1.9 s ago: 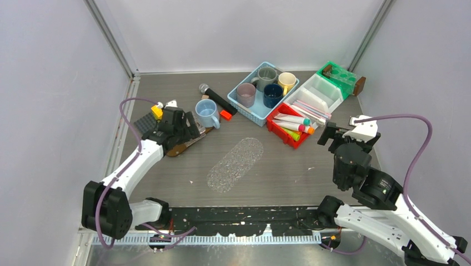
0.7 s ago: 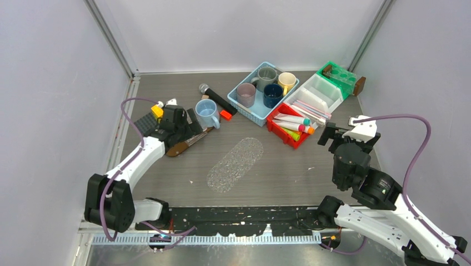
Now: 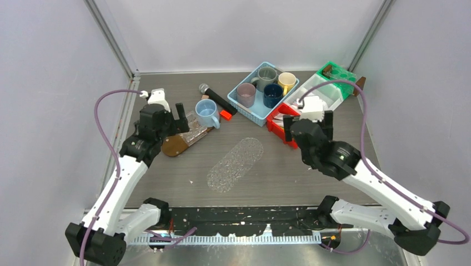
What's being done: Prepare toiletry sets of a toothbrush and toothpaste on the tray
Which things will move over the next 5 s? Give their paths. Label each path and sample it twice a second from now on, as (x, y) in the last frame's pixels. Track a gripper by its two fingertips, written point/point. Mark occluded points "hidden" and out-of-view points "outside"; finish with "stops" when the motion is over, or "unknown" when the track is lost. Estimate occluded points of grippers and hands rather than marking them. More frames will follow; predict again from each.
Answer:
white toothpaste tube with green cap: (293, 119) (293, 119) (293, 119) (293, 119) (293, 119) (293, 119) (292, 116) (290, 106) (274, 95) (256, 92) (249, 93)
robot's left gripper: (163, 123)/(186, 120) (160, 127)/(184, 127) (160, 127)/(185, 130) (160, 128)/(185, 130) (161, 128)/(185, 131) (161, 129)/(185, 131) (165, 129)/(189, 132) (180, 123)/(202, 126) (205, 118)/(223, 118) (220, 98)/(233, 94) (231, 91)/(237, 87)
robot's right gripper: (294, 124)/(320, 122) (300, 116)/(322, 122) (300, 112)/(315, 121) (300, 118)/(310, 126) (299, 117)/(305, 124) (299, 117)/(304, 124) (299, 118)/(303, 123) (300, 106)/(303, 111) (292, 95)/(295, 99) (271, 94)/(273, 96) (265, 96)/(266, 97)

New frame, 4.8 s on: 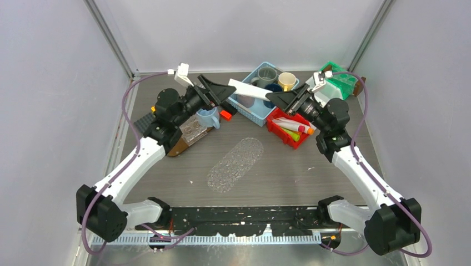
white toothpaste tube with green cap: (251, 91) (247, 95) (243, 99) (235, 103) (204, 103) (184, 108) (184, 112) (187, 114) (190, 116) stops
robot's left gripper: (225, 91)/(234, 87) (232, 90)/(235, 87) (232, 89)/(233, 88) (222, 92)/(222, 92) (197, 91)/(198, 91) (180, 94)/(181, 94) (181, 99)/(182, 99) (184, 101)/(184, 101) (187, 105)/(187, 104) (188, 107)/(189, 107) (179, 107)/(197, 106)
robot's right gripper: (267, 95)/(269, 96) (263, 97)/(264, 99) (261, 100)/(262, 101) (259, 105)/(266, 109) (277, 110)/(293, 111) (286, 120)/(306, 121) stops

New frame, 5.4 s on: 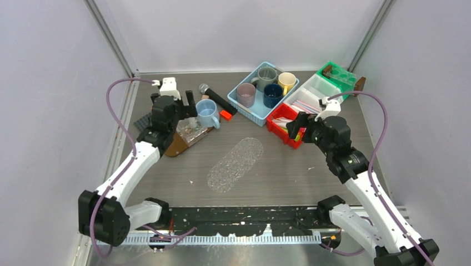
white toothpaste tube with red cap: (289, 125) (289, 125) (289, 125) (289, 125) (290, 124) (290, 117) (286, 105) (273, 97) (259, 95) (250, 101) (250, 101)
robot's left gripper: (170, 104)/(193, 102) (160, 109)/(185, 110) (155, 124)/(180, 126) (153, 124)/(179, 127) (153, 124)/(178, 127) (154, 124)/(179, 127) (166, 118)/(189, 120) (196, 109)/(212, 110) (218, 100)/(228, 100) (227, 96)/(233, 94) (233, 96)/(235, 95)
robot's right gripper: (288, 124)/(308, 125) (294, 125)/(311, 132) (296, 121)/(308, 132) (297, 122)/(305, 132) (298, 121)/(302, 128) (302, 115)/(305, 121) (303, 106)/(306, 110) (295, 94)/(296, 97) (280, 95)/(279, 96) (272, 99)/(271, 100) (272, 99)/(271, 99)

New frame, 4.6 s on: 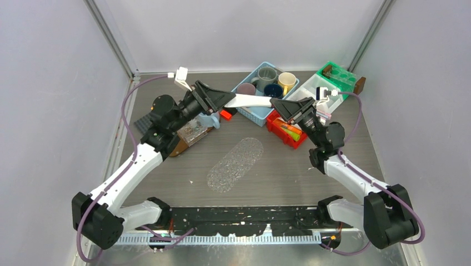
white toothpaste tube with red cap: (250, 101) (250, 101) (235, 102) (201, 107) (178, 115) stops
robot's left gripper: (230, 95)/(234, 93) (234, 95)/(234, 95) (225, 99)/(225, 99) (190, 98)/(191, 98) (174, 106)/(174, 106) (173, 102)/(173, 102) stops
robot's right gripper: (272, 99)/(271, 99) (272, 99)/(271, 98) (270, 102)/(271, 102) (273, 110)/(284, 110) (284, 120)/(301, 120) (289, 122)/(307, 122) stops

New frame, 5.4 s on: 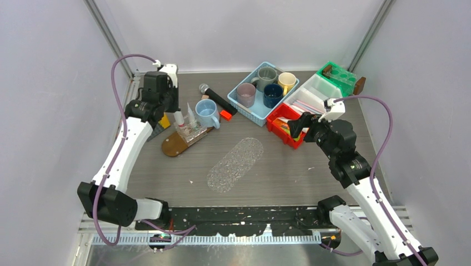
robot's left gripper: (175, 102)/(176, 102) (176, 102)/(176, 102) (177, 107)/(178, 107) (179, 113)/(179, 113) (175, 113)/(181, 113) (161, 109)/(183, 109) (155, 114)/(181, 116) (155, 122)/(181, 126) stops
robot's right gripper: (289, 121)/(308, 122) (289, 121)/(308, 122) (289, 122)/(308, 122) (289, 122)/(308, 122) (289, 123)/(307, 123) (291, 124)/(310, 126) (305, 123)/(323, 131) (325, 110)/(339, 120) (332, 107)/(339, 119) (329, 112)/(332, 122) (329, 113)/(330, 117)

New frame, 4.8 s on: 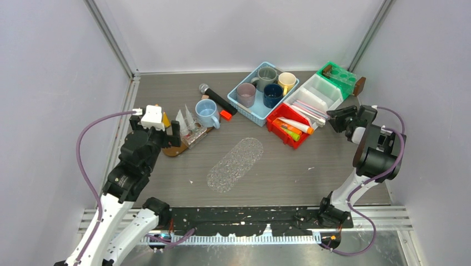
pink toothbrush: (313, 109) (315, 106) (324, 98) (295, 100) (277, 110) (261, 121) (248, 129) (247, 130) hidden hidden (228, 114)
robot's left gripper: (153, 122)/(179, 125) (154, 122)/(179, 125) (156, 121)/(181, 125) (174, 118)/(195, 128) (198, 115)/(214, 129) (233, 118)/(243, 137) (250, 116)/(256, 133) (259, 122)/(261, 129) (262, 126)/(262, 127) (249, 121)/(250, 122) (229, 109)/(229, 109)
robot's right gripper: (329, 112)/(330, 119) (332, 110)/(333, 114) (342, 100)/(344, 104) (313, 97)/(317, 100) (281, 110)/(285, 111) (267, 118)/(271, 118) (264, 120)/(268, 120) (263, 121)/(267, 121) (264, 121)/(268, 120) (262, 120)/(274, 118) (268, 117)/(283, 115)

